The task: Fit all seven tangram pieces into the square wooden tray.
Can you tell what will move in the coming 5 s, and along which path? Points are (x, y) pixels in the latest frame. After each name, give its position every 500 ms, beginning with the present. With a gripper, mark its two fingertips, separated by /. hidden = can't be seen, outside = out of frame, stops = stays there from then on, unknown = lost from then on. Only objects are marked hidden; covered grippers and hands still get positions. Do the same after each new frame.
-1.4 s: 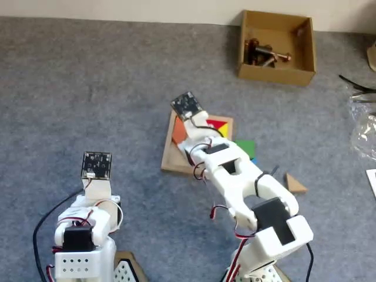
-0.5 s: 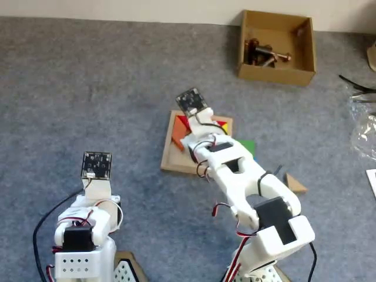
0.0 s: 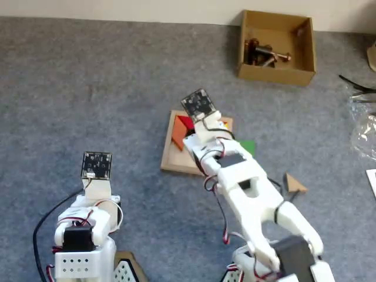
right gripper: (199, 143)/(203, 140) (208, 151)/(213, 149) (218, 159)/(223, 158) (230, 161)/(234, 160) (230, 161)/(235, 160) (231, 161)/(236, 160) (231, 164)/(236, 163) (232, 168)/(237, 167) stops

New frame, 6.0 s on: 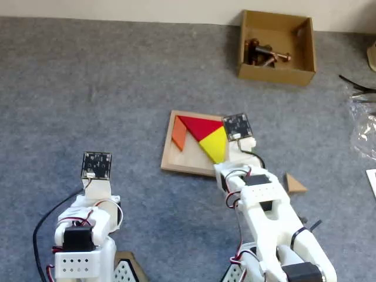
right gripper: (232, 168)/(237, 167) (232, 168)/(237, 167) (232, 168)/(237, 167) (253, 164)/(260, 164) (261, 156)/(274, 157) (254, 155)/(270, 156) (247, 153)/(265, 154) (241, 153)/(262, 153) (242, 158)/(262, 160) (242, 163)/(263, 166) (243, 164)/(263, 167)

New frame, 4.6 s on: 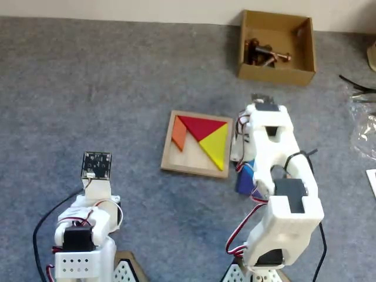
blue triangle: (253, 169) (253, 169) (253, 169) (253, 170) (252, 169) (250, 165) (237, 165) (227, 166) hidden hidden hidden
right gripper: (243, 164)/(263, 167) (243, 164)/(263, 167) (246, 167)/(263, 169) (246, 169)/(262, 168) (245, 168)/(259, 166) (243, 166)/(257, 162) (230, 168)/(244, 161) (220, 169)/(233, 162) (213, 165)/(225, 156) (204, 160)/(216, 151) (200, 160)/(212, 150)

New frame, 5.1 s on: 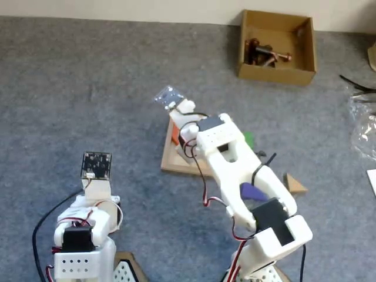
right gripper: (200, 160)/(211, 150) (204, 159)/(216, 150) (212, 154)/(226, 150) (219, 151)/(233, 150) (218, 151)/(233, 150) (218, 151)/(233, 150) (218, 150)/(233, 150) (218, 150)/(233, 151) (217, 149)/(232, 153) (216, 153)/(230, 156) (217, 163)/(228, 155)

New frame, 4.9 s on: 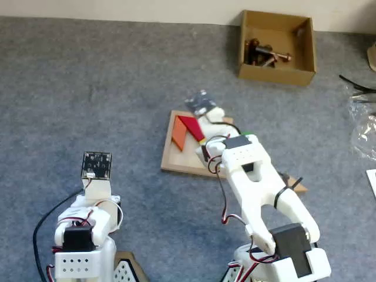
right gripper: (216, 163)/(229, 156) (220, 164)/(222, 150) (221, 162)/(219, 148) (201, 163)/(198, 149) (197, 165)/(192, 152) (196, 167)/(190, 153) (194, 166)/(192, 152) (183, 163)/(189, 150) (181, 162)/(190, 153) (179, 160)/(192, 156) (180, 165)/(194, 161)

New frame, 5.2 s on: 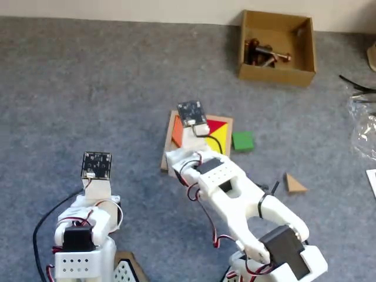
blue triangle: hidden (186, 159) (187, 157) (188, 153) (188, 151) (189, 150) (189, 149) (189, 148) (190, 142) (191, 139) (191, 139)
right gripper: (180, 167)/(194, 163) (183, 167)/(198, 164) (186, 166)/(201, 163) (190, 166)/(204, 163) (196, 165)/(208, 162) (196, 164)/(206, 161) (194, 163)/(202, 161) (192, 163)/(198, 161) (195, 158)/(200, 157) (192, 153)/(197, 152) (191, 151)/(196, 149)

